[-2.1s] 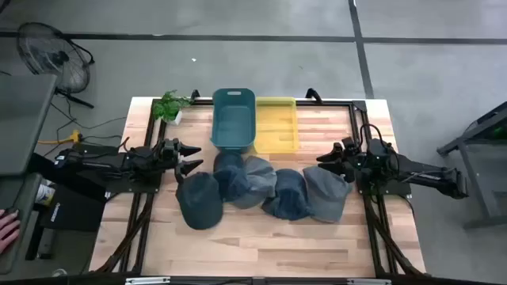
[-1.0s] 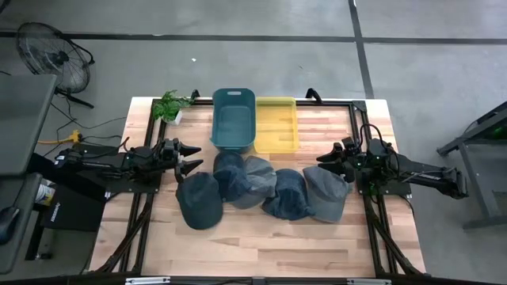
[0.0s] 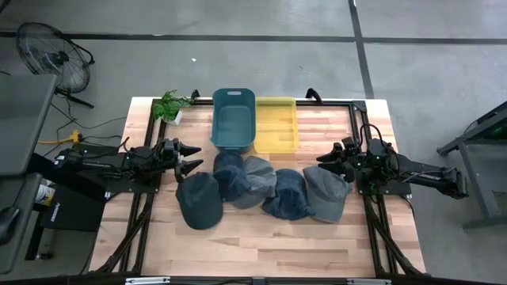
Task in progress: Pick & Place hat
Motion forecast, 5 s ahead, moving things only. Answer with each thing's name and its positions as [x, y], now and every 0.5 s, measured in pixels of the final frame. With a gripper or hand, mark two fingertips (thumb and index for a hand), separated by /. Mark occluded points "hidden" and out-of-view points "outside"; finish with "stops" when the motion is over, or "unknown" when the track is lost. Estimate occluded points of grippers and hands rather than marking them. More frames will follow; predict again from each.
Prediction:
robot's right gripper: [318, 165]/[316, 160] [318, 165]/[316, 160] [318, 165]/[316, 159] [317, 161]/[316, 156] [317, 165]/[316, 159] [317, 158]/[319, 151] [326, 146]/[333, 144] [330, 163]/[339, 162] [324, 178]/[339, 179] [322, 186]/[339, 188] [322, 186]/[337, 189]

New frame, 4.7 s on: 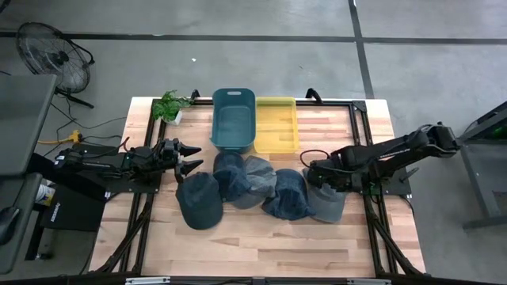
gray baseball cap: [326, 193] [328, 191] [330, 190] [329, 184] [317, 163] [304, 142] [284, 125] [282, 108] [276, 112] [273, 120] [281, 127]
hand on the right: outside outside outside outside outside outside outside [345, 283]/[341, 275] [338, 283]/[334, 272] [331, 282]/[327, 271] [330, 282]/[327, 272]
robot's right gripper: [319, 188]/[336, 191] [324, 187]/[336, 189] [331, 189]/[331, 189] [336, 182]/[336, 182] [331, 168]/[331, 168] [316, 141]/[316, 141] [291, 121]/[291, 121] [288, 104]/[288, 104] [279, 106]/[279, 106] [280, 118]/[280, 118] [287, 123]/[287, 123]

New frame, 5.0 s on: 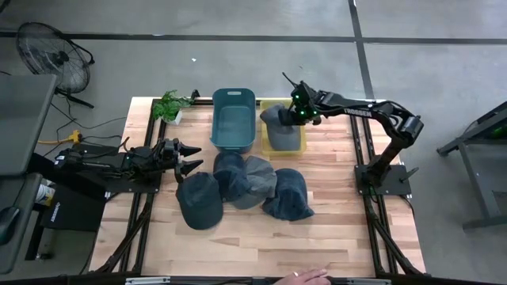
hand on the right: [330, 282]/[327, 272] [332, 283]/[327, 276] [333, 283]/[326, 279] outside outside [293, 281]/[282, 272] [296, 280]/[288, 273] [290, 283]/[290, 278] outside outside outside
robot's right gripper: [287, 123]/[287, 123] [285, 122]/[290, 121] [285, 121]/[294, 118] [275, 117]/[276, 115] [263, 112]/[263, 111] [263, 115]/[263, 115] [270, 113]/[270, 113] [279, 118]/[279, 118] [306, 153]/[306, 153] [307, 189]/[307, 189] [301, 194]/[302, 194]

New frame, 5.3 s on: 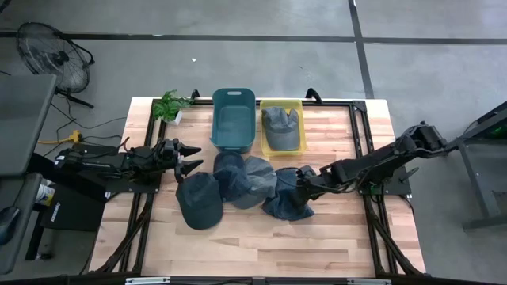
blue denim cap: [288, 196] [288, 196] [286, 195] [289, 192] [294, 190] [298, 185] [300, 181] [298, 177] [296, 173] [288, 164] [273, 152]
robot's left gripper: [201, 150]/[203, 161] [201, 150]/[203, 161] [201, 150]/[203, 161] [201, 150]/[203, 161] [201, 150]/[203, 161] [201, 150]/[203, 161] [201, 150]/[203, 161] [201, 150]/[203, 161] [201, 150]/[203, 159] [202, 149]/[202, 157] [215, 149]/[216, 155]
robot's right gripper: [295, 200]/[301, 197] [294, 206]/[305, 202] [291, 204]/[300, 202] [297, 204]/[298, 204] [303, 200]/[303, 200] [312, 192]/[312, 192] [314, 192]/[314, 192] [315, 188]/[315, 188] [312, 185]/[312, 185] [303, 178]/[303, 178] [287, 163]/[287, 163]

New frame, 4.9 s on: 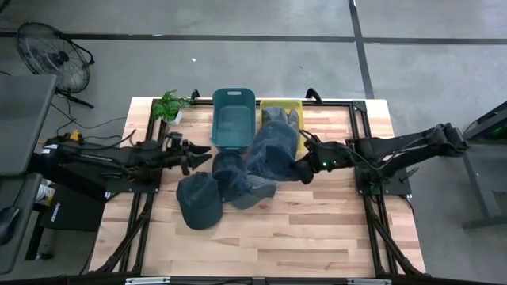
blue denim cap: [273, 153] [270, 150] [273, 151] [271, 146] [271, 145] [271, 145] [273, 145] [268, 148] [257, 134] [254, 123] [254, 116]
robot's left gripper: [211, 149]/[212, 155] [234, 147]/[237, 153] [238, 145]/[235, 161] [243, 143]/[240, 157] [254, 142]/[252, 157] [255, 137]/[255, 151] [254, 140]/[254, 141] [250, 134]/[250, 134] [245, 122]/[245, 123] [245, 110]/[245, 110] [243, 100]/[243, 100]
robot's right gripper: [289, 166]/[289, 166] [286, 162]/[286, 162] [288, 163]/[288, 163] [285, 158]/[285, 158] [285, 157]/[285, 157] [284, 157]/[284, 157] [284, 157]/[284, 157] [283, 156]/[284, 155] [280, 155]/[281, 150] [277, 152]/[279, 143] [265, 147]/[269, 137]

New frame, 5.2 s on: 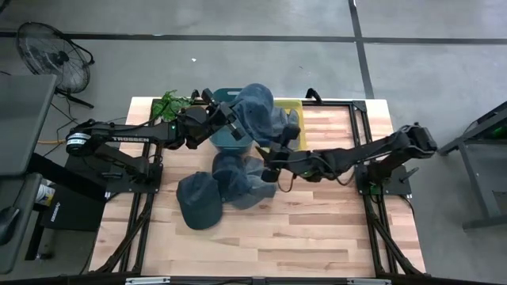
blue denim cap: [254, 114] [255, 113] [255, 113] [259, 114] [260, 112] [261, 114] [262, 117] stops
robot's left gripper: [242, 100]/[242, 100] [244, 101]/[244, 101] [243, 99]/[243, 99] [246, 101]/[246, 101] [248, 101]/[248, 101] [247, 108]/[247, 108] [248, 112]/[248, 112] [251, 115]/[251, 117] [246, 107]/[251, 122] [254, 109]/[257, 125] [260, 112]/[260, 125]
robot's right gripper: [256, 147]/[261, 136] [253, 137]/[261, 122] [252, 141]/[260, 125] [254, 140]/[262, 125] [260, 124]/[270, 111] [272, 113]/[285, 103] [278, 110]/[282, 107] [280, 109]/[280, 109] [279, 108]/[279, 108] [273, 108]/[273, 108] [271, 113]/[271, 113]

